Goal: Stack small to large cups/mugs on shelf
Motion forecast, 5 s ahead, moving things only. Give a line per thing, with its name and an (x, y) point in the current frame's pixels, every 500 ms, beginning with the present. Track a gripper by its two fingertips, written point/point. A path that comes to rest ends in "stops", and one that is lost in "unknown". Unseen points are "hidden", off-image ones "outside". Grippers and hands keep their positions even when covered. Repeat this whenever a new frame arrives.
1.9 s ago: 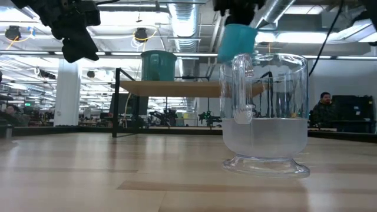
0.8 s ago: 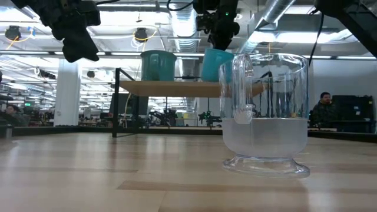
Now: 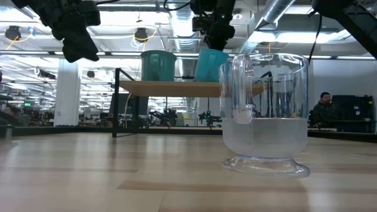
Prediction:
turquoise mug: (211, 66) (207, 66) (206, 65) (204, 67) (204, 67) (203, 67) (202, 68) (220, 69) (240, 70) stops
robot's right gripper: (210, 65)/(210, 65) (207, 65)/(207, 65) (205, 64)/(205, 64) (206, 65)/(205, 65) (201, 63)/(200, 62) (198, 62)/(198, 61) (196, 61)/(196, 60) (187, 67)/(187, 66) (189, 64)/(189, 63) (201, 61)/(200, 60) (227, 38)/(228, 38)

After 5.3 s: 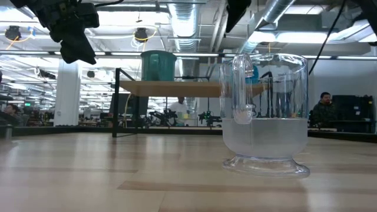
robot's left gripper: (94, 63)/(93, 57) (94, 63)/(93, 57) (98, 64)/(97, 60) (98, 65)/(99, 61) (99, 65)/(99, 61) (99, 66)/(99, 62) (99, 66)/(99, 64) stops
robot's right gripper: (228, 30)/(228, 33) (243, 21)/(243, 27) (252, 52)/(252, 54) (249, 58)/(250, 59) (254, 53)/(256, 51) (253, 64)/(255, 60) (253, 61)/(257, 57) (248, 62)/(252, 58) (249, 63)/(252, 60) (244, 66)/(246, 63) (242, 71)/(242, 71)

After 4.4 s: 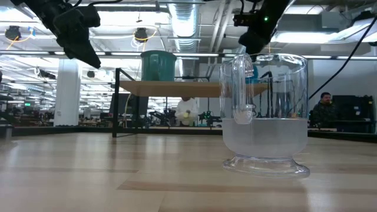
turquoise mug: (243, 70) (242, 69) (238, 65) (227, 53) (213, 41) (208, 44) (206, 54) (201, 64) (200, 69) (201, 68) (198, 67)
robot's right gripper: (245, 63)/(248, 60) (240, 73)/(241, 72) (245, 59)/(245, 59) (237, 45)/(237, 45) (222, 33)/(222, 33) (223, 36)/(223, 36) (219, 46)/(219, 46) (212, 60)/(212, 60) (216, 63)/(216, 63) (216, 62)/(216, 62) (211, 60)/(213, 61)

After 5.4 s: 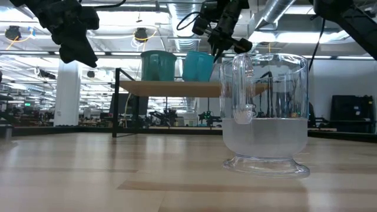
robot's left gripper: (95, 66)/(95, 61) (95, 66)/(95, 61) (95, 66)/(95, 62) (93, 67)/(93, 63) (93, 67)/(93, 63) (93, 67)/(93, 63) (93, 67)/(93, 63) (93, 67)/(93, 63) (98, 64)/(97, 60) (102, 59)/(103, 53) (98, 47)/(98, 41)
robot's right gripper: (211, 60)/(213, 61) (211, 59)/(214, 61) (211, 59)/(214, 61) (210, 59)/(213, 61) (208, 57)/(214, 60) (202, 55)/(213, 62) (201, 56)/(210, 61) (210, 34)/(215, 41) outside outside (267, 14)/(260, 25)

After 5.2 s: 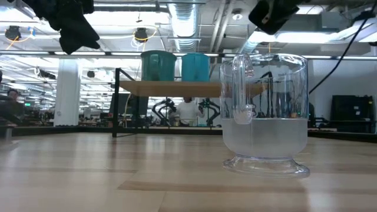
clear glass mug: (265, 114) (265, 114) (265, 114) (265, 114) (267, 114) (277, 108) (287, 108) (298, 110) (299, 110) (299, 109) (307, 83)
robot's left gripper: (98, 47)/(98, 41) (97, 48)/(96, 41) (89, 53)/(87, 46) (86, 55)/(85, 48) stops
robot's right gripper: (282, 8)/(271, 21) outside/(256, 4) (266, 28)/(264, 44) (260, 45)/(261, 58) (259, 53)/(262, 65) (267, 65)/(269, 77) (273, 69)/(274, 79) (276, 66)/(276, 78) (282, 63)/(280, 76) (290, 68)/(287, 82) (290, 78)/(289, 79)

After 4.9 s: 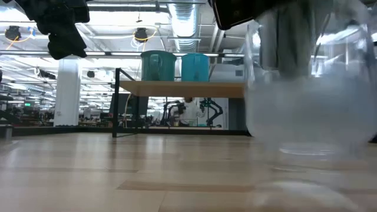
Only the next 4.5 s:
clear glass mug: (311, 82) (290, 84) (259, 51) (251, 26) (250, 34) (242, 42) (234, 49) (228, 56) (228, 57) (232, 63)
robot's right gripper: (290, 77)/(289, 80) (278, 80)/(278, 80) (267, 49)/(267, 49) (260, 24)/(260, 24) (260, 32)/(260, 32) (231, 41)/(231, 41) (233, 43)/(233, 43) (237, 53)/(237, 53) (237, 53)/(237, 53) (238, 56)/(238, 56)

